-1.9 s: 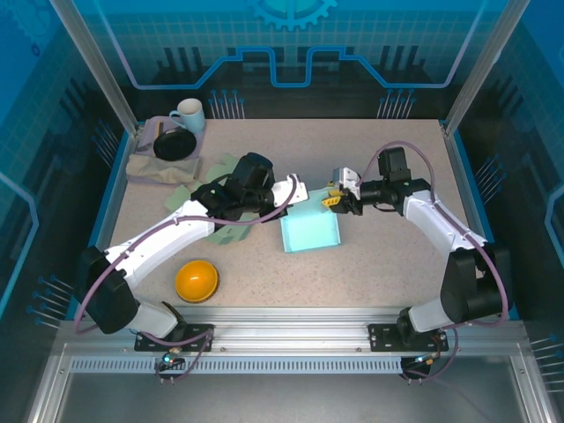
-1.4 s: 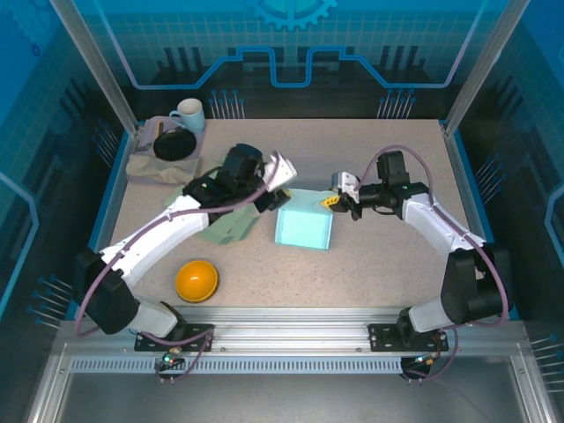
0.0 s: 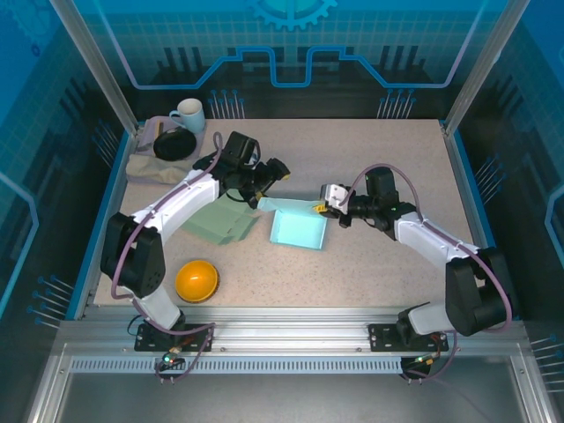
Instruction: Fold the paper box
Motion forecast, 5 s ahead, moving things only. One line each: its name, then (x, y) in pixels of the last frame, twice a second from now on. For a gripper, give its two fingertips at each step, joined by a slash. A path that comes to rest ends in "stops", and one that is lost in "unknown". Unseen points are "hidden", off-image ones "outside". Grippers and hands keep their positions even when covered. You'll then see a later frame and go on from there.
light blue paper box: (298, 222) (297, 218) (296, 219) (296, 221) (294, 225) (294, 229) (295, 230) (296, 234) stops
robot's left gripper: (268, 198)/(286, 178) (264, 203)/(284, 185) (250, 191)/(272, 177) (269, 200)/(290, 184) (270, 214)/(290, 199) (263, 225)/(284, 212) (260, 232)/(282, 220) (259, 240)/(282, 229) (259, 240)/(282, 229) (258, 239)/(282, 228) (259, 240)/(285, 224)
robot's right gripper: (315, 206)/(315, 205) (315, 203)/(315, 202) (315, 205)/(315, 205) (315, 206)/(315, 206) (313, 216)/(314, 211) (325, 233)/(327, 217) (331, 220)/(352, 194) (327, 215)/(358, 211) (316, 232)/(346, 227) (313, 236)/(343, 230) (311, 234)/(341, 229)

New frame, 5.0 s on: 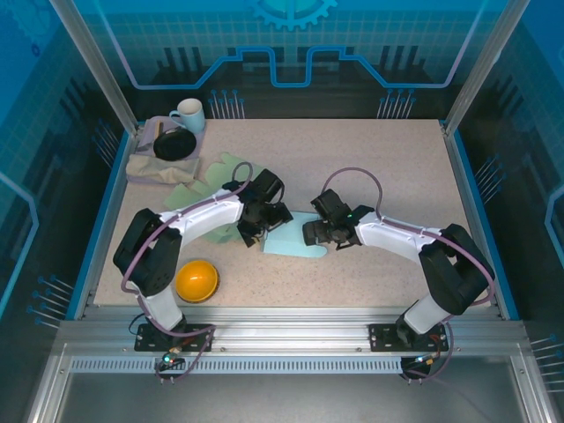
robot's right gripper: (311, 234)/(341, 229) (311, 234)/(341, 229) (311, 234)/(340, 229) (311, 234)/(340, 229) (315, 236)/(344, 231) (339, 215)/(361, 218) (318, 236)/(336, 239) (313, 238)/(328, 241) (312, 242)/(327, 244) (310, 243)/(322, 245) (312, 244)/(321, 245)

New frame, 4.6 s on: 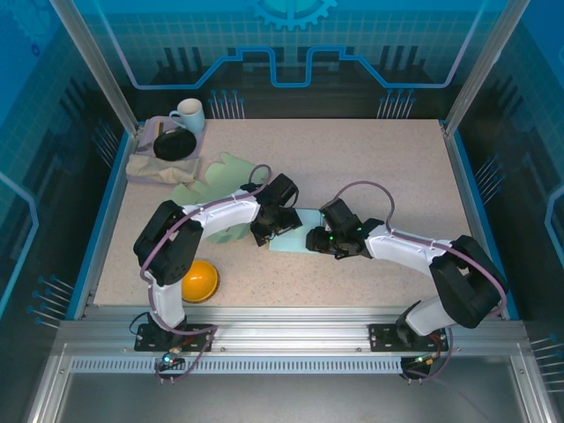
robot's right gripper: (310, 243)/(322, 245) (312, 244)/(321, 245) (312, 244)/(321, 243) (313, 244)/(322, 243) (313, 244)/(322, 242) (315, 247)/(324, 244) (314, 250)/(325, 246) (316, 248)/(328, 245) (322, 235)/(333, 233) (319, 231)/(331, 230) (308, 239)/(315, 239)

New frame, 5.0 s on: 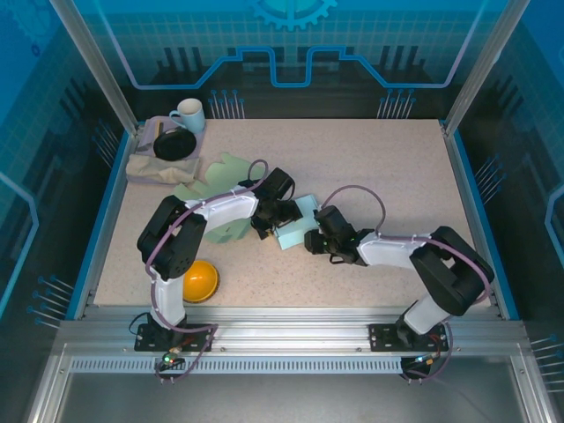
light blue paper box: (298, 221) (298, 218) (302, 215) (300, 221) (300, 222) (300, 223) (304, 227) (305, 226) (308, 230) stops
robot's left gripper: (270, 236)/(294, 223) (274, 235)/(296, 222) (277, 232)/(300, 220) (267, 212)/(293, 204) (287, 193)/(307, 192) (298, 199)/(317, 199) (304, 210)/(322, 210) (304, 209)/(322, 208) (277, 209)/(297, 203) (278, 238)/(299, 232) (285, 243)/(306, 238)
robot's right gripper: (308, 239)/(315, 239) (302, 234)/(308, 234) (312, 230)/(317, 231) (344, 220)/(344, 220) (336, 225)/(336, 225) (333, 226)/(333, 226) (332, 225)/(332, 225) (333, 225)/(333, 225) (345, 218)/(345, 218) (333, 254)/(333, 254) (325, 257)/(325, 257)

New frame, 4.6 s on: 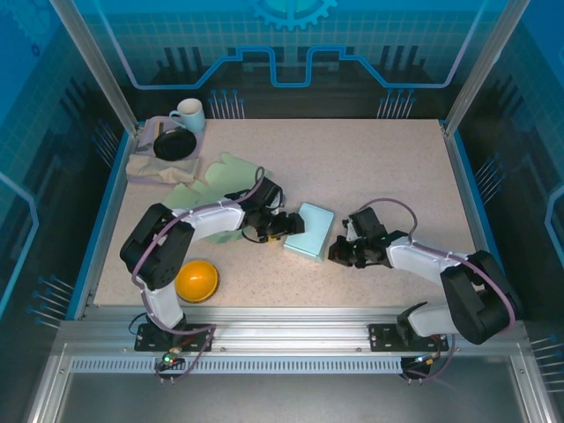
light blue paper box: (309, 232) (309, 232) (309, 234) (309, 234) (309, 235) (312, 234) (314, 233) (316, 232) (324, 216) (336, 198) (361, 179)
robot's left gripper: (280, 238)/(301, 233) (285, 243)/(306, 238) (284, 245)/(306, 240) (285, 246)/(307, 242) (289, 253)/(311, 248) (291, 254)/(313, 247) (287, 239)/(310, 233) (281, 248)/(304, 241) (300, 248)/(321, 240) (310, 207)/(330, 200) (336, 179)/(352, 172)
robot's right gripper: (330, 256)/(330, 256) (324, 258)/(324, 258) (325, 261)/(325, 261) (323, 264)/(323, 264) (322, 264)/(322, 264) (322, 264)/(322, 264) (325, 262)/(325, 262) (336, 217)/(354, 218) (329, 214)/(347, 212) (346, 194)/(362, 197) (369, 184)/(383, 193)

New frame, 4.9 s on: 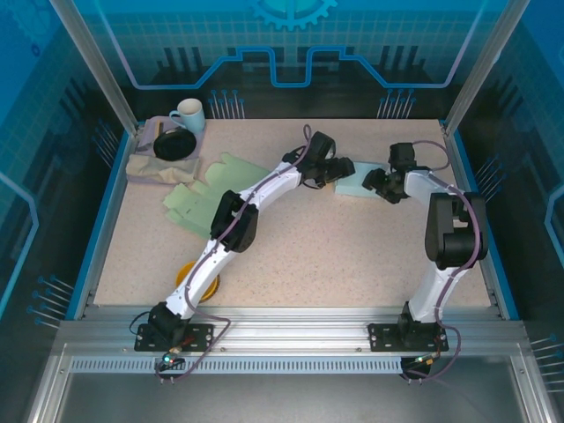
flat green paper box blank: (219, 198) (219, 198) (219, 198) (219, 198) (234, 176) (249, 153) (266, 177) (284, 213) (298, 237) (299, 227) (294, 201)
robot's left gripper: (334, 180)/(351, 173) (329, 177)/(348, 171) (191, 183)/(214, 168) (176, 228)/(190, 208) (185, 228)/(192, 215) (207, 164)/(208, 164) (255, 177)/(255, 177) (270, 205)/(270, 205) (279, 213)/(279, 214) (233, 193)/(257, 204) (235, 193)/(258, 199)
robot's right gripper: (367, 185)/(381, 194) (379, 173)/(395, 182) (340, 172)/(361, 173) (310, 191)/(330, 187) (310, 192)/(330, 188) (316, 193)/(337, 187) (338, 188)/(358, 174) (316, 202)/(327, 179) (311, 203)/(313, 188) (334, 188)/(334, 188) (336, 182)/(336, 182)

